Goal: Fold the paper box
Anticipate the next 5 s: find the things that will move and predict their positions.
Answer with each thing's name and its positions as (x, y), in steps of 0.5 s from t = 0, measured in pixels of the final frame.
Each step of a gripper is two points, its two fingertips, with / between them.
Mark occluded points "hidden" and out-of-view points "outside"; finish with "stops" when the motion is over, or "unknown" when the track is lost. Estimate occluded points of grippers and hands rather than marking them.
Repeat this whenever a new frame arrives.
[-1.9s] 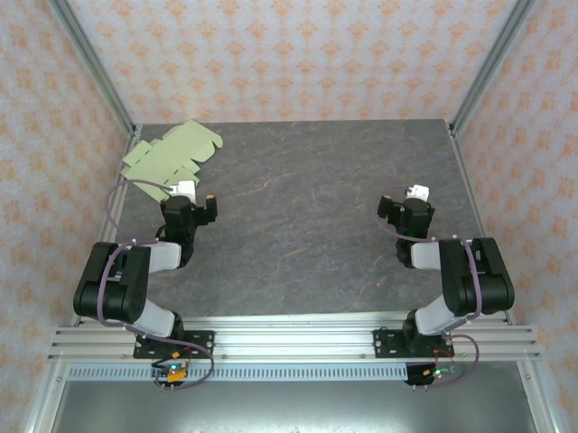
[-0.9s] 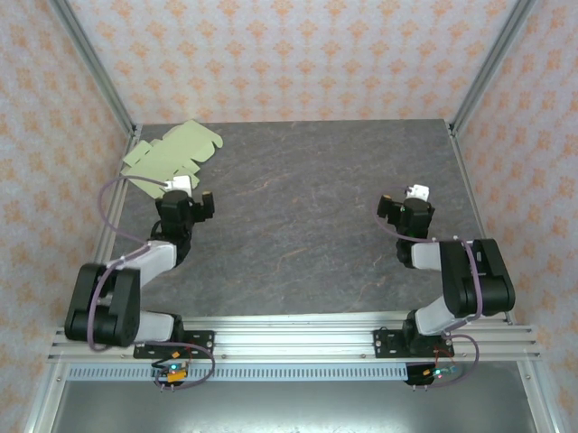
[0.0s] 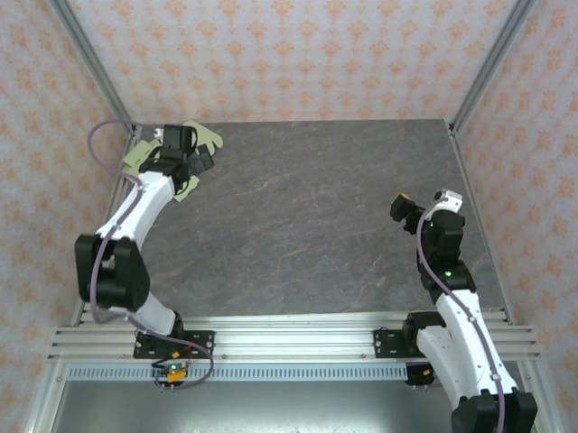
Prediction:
light green paper box: (172, 159) (172, 159) (185, 169) (250, 202) (288, 219) (290, 220) (290, 219) (286, 217) (281, 216) (277, 215) (275, 214)
robot's left gripper: (168, 168)/(200, 157) (172, 161)/(199, 150) (185, 185)/(205, 166) (267, 221)/(290, 209) (284, 210)/(311, 205) (253, 231)/(281, 227) (233, 239)/(264, 239) (229, 232)/(260, 233) (223, 228)/(254, 232) (220, 224)/(250, 230) (218, 224)/(248, 230)
robot's right gripper: (404, 197)/(435, 209) (400, 209)/(430, 222) (401, 211)/(432, 225) (399, 212)/(429, 227) (373, 195)/(396, 208) (339, 186)/(357, 193) (327, 186)/(342, 193) (321, 189)/(335, 195) (320, 186)/(334, 194) (314, 189)/(324, 197) (313, 189)/(322, 198)

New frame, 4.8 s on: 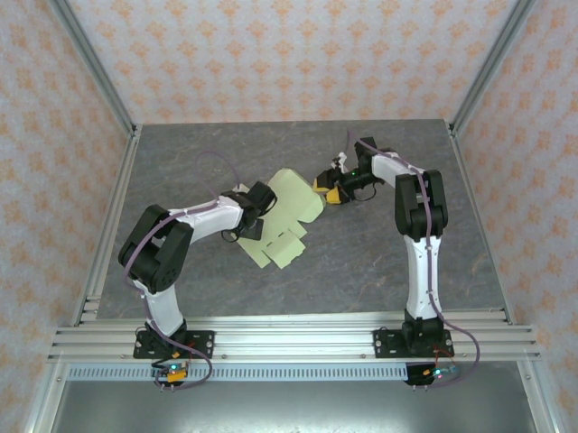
light green paper box: (275, 215) (275, 214) (274, 214) (273, 215) (270, 218) (275, 206) (292, 173) (280, 193) (285, 213) (284, 218) (284, 218)
robot's left gripper: (218, 224)/(248, 230) (217, 225)/(247, 231) (215, 226)/(245, 233) (215, 226)/(245, 233) (215, 224)/(245, 231) (214, 197)/(249, 197) (219, 201)/(251, 194) (205, 216)/(231, 198) (186, 226)/(209, 204) (207, 240)/(233, 224) (213, 230)/(241, 218)
robot's right gripper: (313, 190)/(322, 199) (312, 183)/(321, 193) (312, 184)/(320, 194) (315, 188)/(317, 190) (316, 187)/(316, 187) (320, 178)/(320, 178) (326, 144)/(327, 144) (285, 187)/(286, 186) (260, 231)/(271, 221) (328, 188)/(350, 191) (335, 222)/(348, 236)

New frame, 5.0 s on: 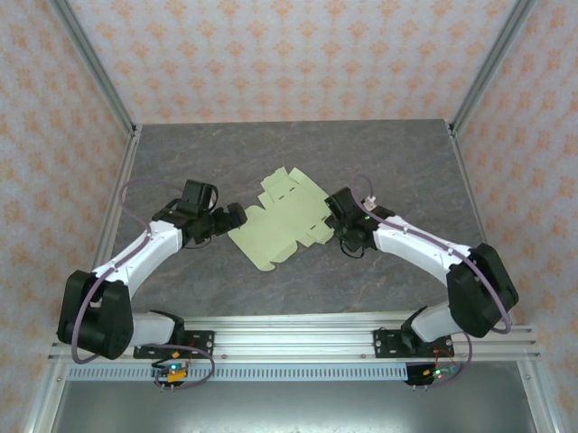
light green paper box: (284, 218) (284, 218) (285, 227) (288, 233) (292, 229) (292, 225) (293, 221) (295, 220) (292, 220) (295, 224) (296, 225)
robot's left gripper: (213, 230)/(241, 218) (211, 226)/(240, 216) (216, 222)/(243, 212) (227, 213)/(250, 207) (233, 227)/(247, 224) (248, 224)/(248, 224) (245, 219)/(245, 219) (246, 220)/(246, 220) stops
robot's right gripper: (335, 222)/(349, 236) (325, 226)/(336, 236) (336, 220)/(336, 220) (327, 204)/(327, 204) (326, 195)/(326, 195) (322, 197)/(330, 193) (311, 204)/(327, 200) (266, 244)/(292, 230) (264, 235)/(291, 224) (272, 225)/(302, 218) (274, 199)/(301, 214)

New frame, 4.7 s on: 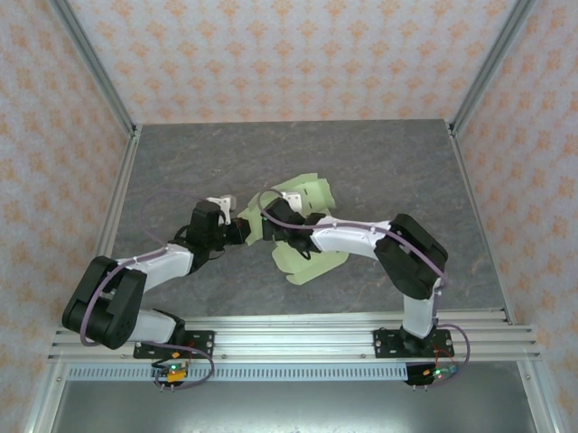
robot's left gripper: (249, 225)/(249, 225) (247, 223)/(247, 223) (244, 220)/(245, 220) (242, 222)/(242, 222) (241, 222)/(241, 222) (221, 221)/(241, 221) (218, 225)/(241, 224) (239, 223)/(253, 225) (250, 225)/(265, 229) (249, 224)/(268, 229) (244, 230)/(265, 237)
robot's right gripper: (272, 225)/(302, 222) (274, 188)/(293, 212) (270, 188)/(274, 199) (274, 191)/(279, 204) (279, 192)/(280, 193) (278, 193)/(278, 193) (280, 191)/(280, 191) (278, 191)/(278, 191) (279, 194)/(279, 194) stops

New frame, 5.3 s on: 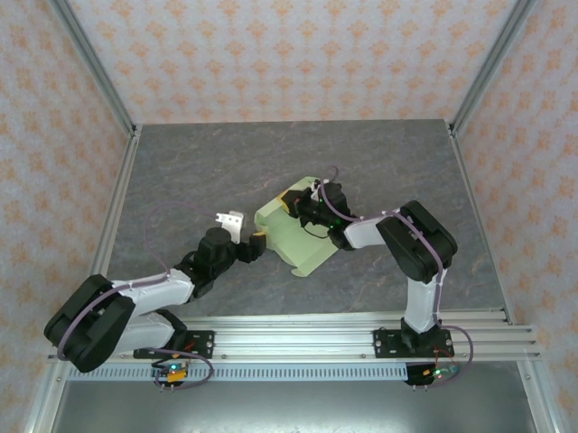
light green paper box: (298, 226) (297, 224) (288, 226) (291, 230) (291, 231) (290, 232) (291, 232) (293, 233) (297, 235) (302, 239) (302, 242)
robot's left gripper: (241, 228)/(263, 234) (248, 224)/(269, 230) (241, 223)/(262, 226) (252, 228)/(272, 231) (253, 227)/(275, 231) (225, 231)/(253, 235) (229, 240)/(257, 248) (255, 230)/(267, 235) (259, 232)/(273, 237) (263, 231)/(276, 234) (264, 228)/(270, 229)
robot's right gripper: (279, 198)/(279, 198) (278, 198)/(278, 198) (272, 201)/(272, 201) (269, 203)/(270, 203) (270, 204)/(271, 205) (270, 204)/(271, 205) (270, 204)/(271, 205) (272, 203)/(272, 204) (278, 205)/(278, 206) (286, 207)/(286, 208) (288, 210)/(288, 213)

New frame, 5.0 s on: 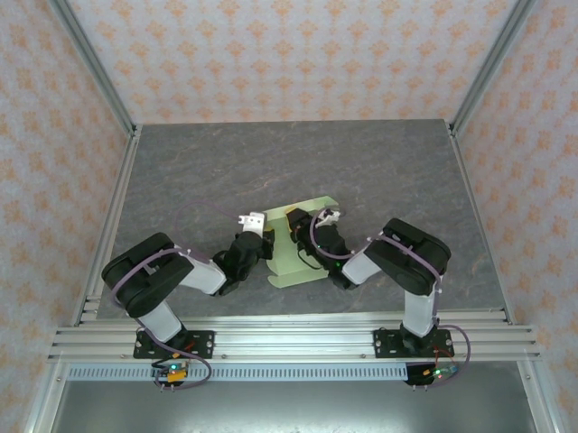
light green paper box: (302, 242) (294, 252) (303, 256) (306, 257) (308, 258) (306, 257) (303, 257) (303, 256) (305, 255) (298, 247) (289, 238)
robot's left gripper: (264, 228)/(270, 229) (272, 224)/(277, 226) (287, 223)/(291, 225) (296, 227)/(300, 230) (295, 224)/(300, 228) (294, 222)/(295, 223) (295, 222)/(297, 223) (295, 224)/(297, 226) (294, 223)/(295, 224) (284, 212)/(286, 213) (271, 208)/(273, 209)
robot's right gripper: (287, 210)/(287, 215) (287, 214)/(294, 225) (320, 204)/(342, 210) (314, 215)/(331, 216) (307, 219)/(321, 218) (304, 220)/(316, 220) (305, 220)/(317, 221) (302, 223)/(315, 223) (305, 225)/(320, 226) (331, 222)/(353, 218) (351, 214)/(373, 206)

